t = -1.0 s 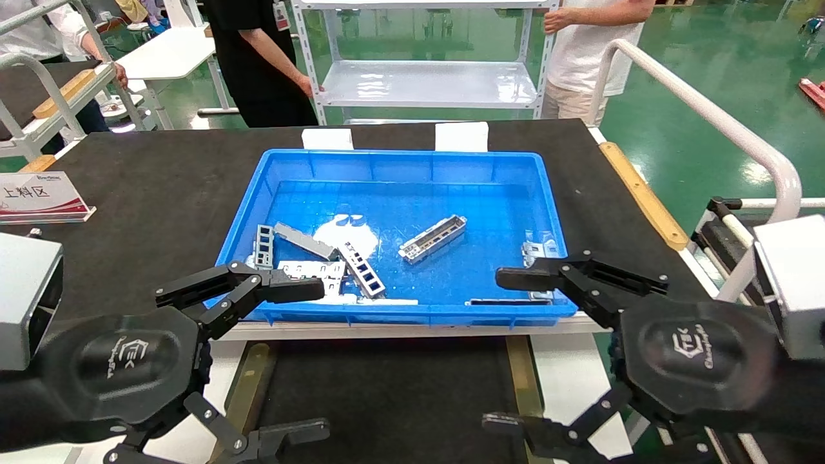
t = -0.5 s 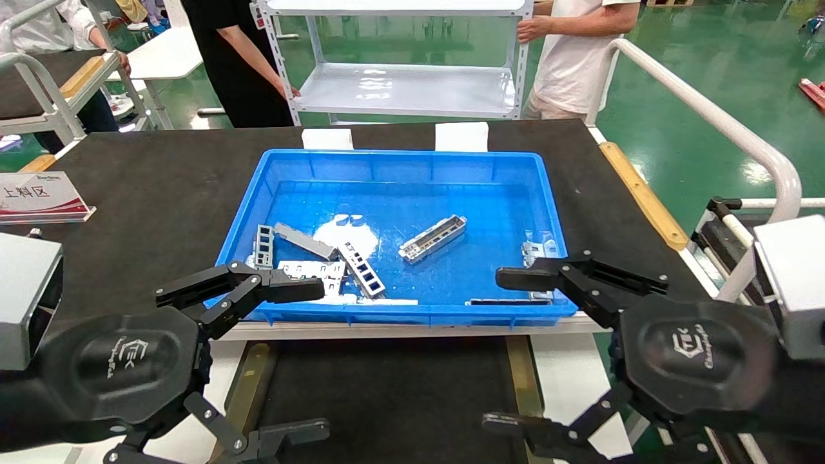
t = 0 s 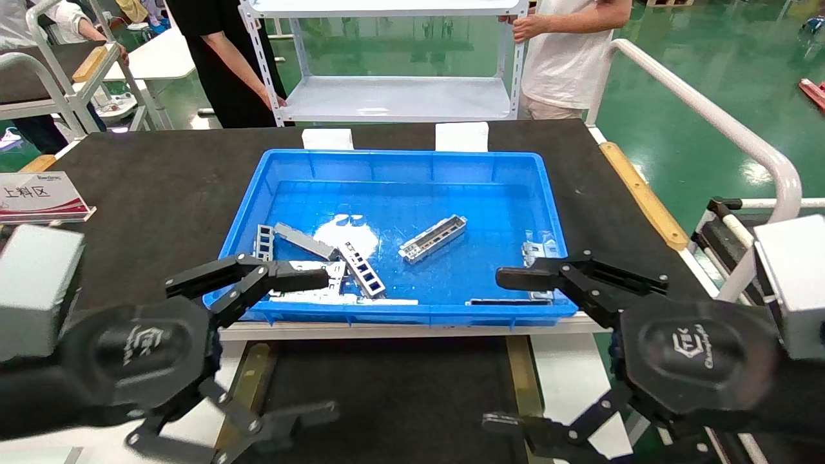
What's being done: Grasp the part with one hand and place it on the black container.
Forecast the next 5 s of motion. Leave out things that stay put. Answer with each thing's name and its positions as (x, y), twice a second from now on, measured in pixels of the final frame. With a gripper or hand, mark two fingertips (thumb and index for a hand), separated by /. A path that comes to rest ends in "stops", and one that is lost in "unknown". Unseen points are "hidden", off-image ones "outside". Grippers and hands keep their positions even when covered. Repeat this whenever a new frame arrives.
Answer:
long gray metal part: (432, 240) (432, 240) (432, 240) (432, 240) (432, 240) (432, 240) (432, 240) (440, 228) (460, 197) (465, 241) (434, 383)
white metal shelf rack: (391, 59) (389, 62) (387, 60) (395, 61) (408, 66) (423, 71) (431, 74) stops
hand on the left: (285, 102)/(280, 112) (285, 107)/(280, 117) (287, 102)/(283, 113) (295, 103)/(290, 115) (302, 112)/(297, 122) (305, 124)/(302, 133) outside outside outside outside outside
hand on the right: (520, 17)/(512, 23) (517, 17)/(509, 23) (513, 19)/(504, 25) (522, 24)/(513, 31) (541, 28)/(531, 34) (565, 27)/(556, 34) (579, 30)/(570, 36) (587, 33)/(578, 39) (585, 37)/(576, 44) stops
robot's left gripper: (308, 376)/(301, 275) (363, 285)/(341, 218) (406, 234)/(378, 190) (421, 238)/(393, 201) (421, 248)/(392, 214) (422, 252)/(396, 224) (415, 256)/(400, 241) (407, 248)/(403, 244) (404, 198)/(402, 197) (433, 247)/(432, 244) (377, 393)/(377, 390)
robot's right gripper: (509, 433)/(508, 282) (509, 433)/(508, 282) (509, 433)/(508, 282) (509, 433)/(508, 282) (509, 432)/(508, 282) (499, 417)/(500, 291) (484, 382)/(486, 314) (480, 356)/(481, 335) (480, 349)/(480, 342) stops

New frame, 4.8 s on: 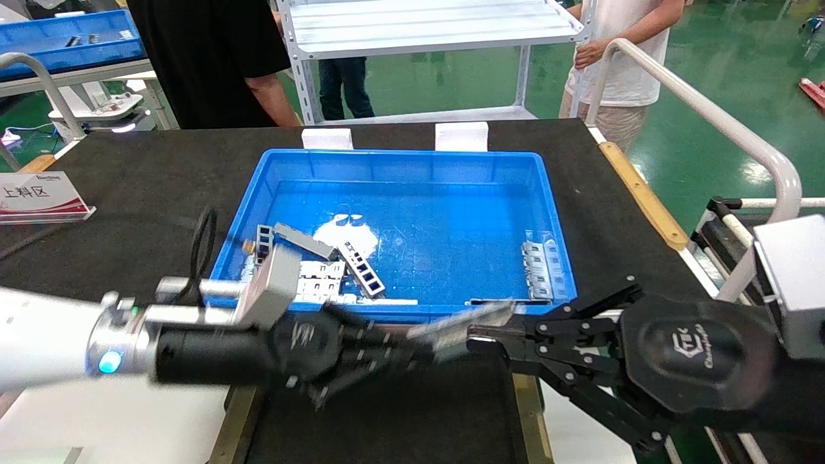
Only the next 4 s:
long gray metal part: (455, 333) (404, 458) (392, 425) (384, 412) (381, 408) (380, 407) (376, 409) stops
white metal shelf rack: (432, 80) (437, 77) (436, 77) (434, 78) (430, 79) (398, 73) (351, 70) (287, 70) (217, 70)
hand on the left: outside outside outside outside outside outside outside (184, 124)/(178, 133) (121, 126)/(112, 134)
hand on the right: (584, 44)/(575, 50) (588, 44)/(579, 49) (587, 45)/(578, 50) (586, 46)/(576, 51) (580, 45)/(571, 51) (547, 33)/(538, 39) (497, 27)/(488, 32) (426, 32)/(417, 37) (352, 37)/(342, 44)
robot's left gripper: (401, 335)/(400, 332) (357, 455)/(356, 452) (360, 444)/(358, 442) (362, 431)/(360, 430) (361, 427)/(358, 427) (361, 433)/(358, 433) (365, 436)/(358, 437) (372, 432)/(350, 431) (371, 452)/(336, 436)
robot's right gripper: (480, 349)/(480, 342) (480, 349)/(480, 342) (480, 349)/(480, 342) (480, 349)/(480, 342) (480, 349)/(480, 342) (480, 349)/(480, 342) (480, 359)/(481, 332) (487, 389)/(489, 308) (502, 422)/(503, 288)

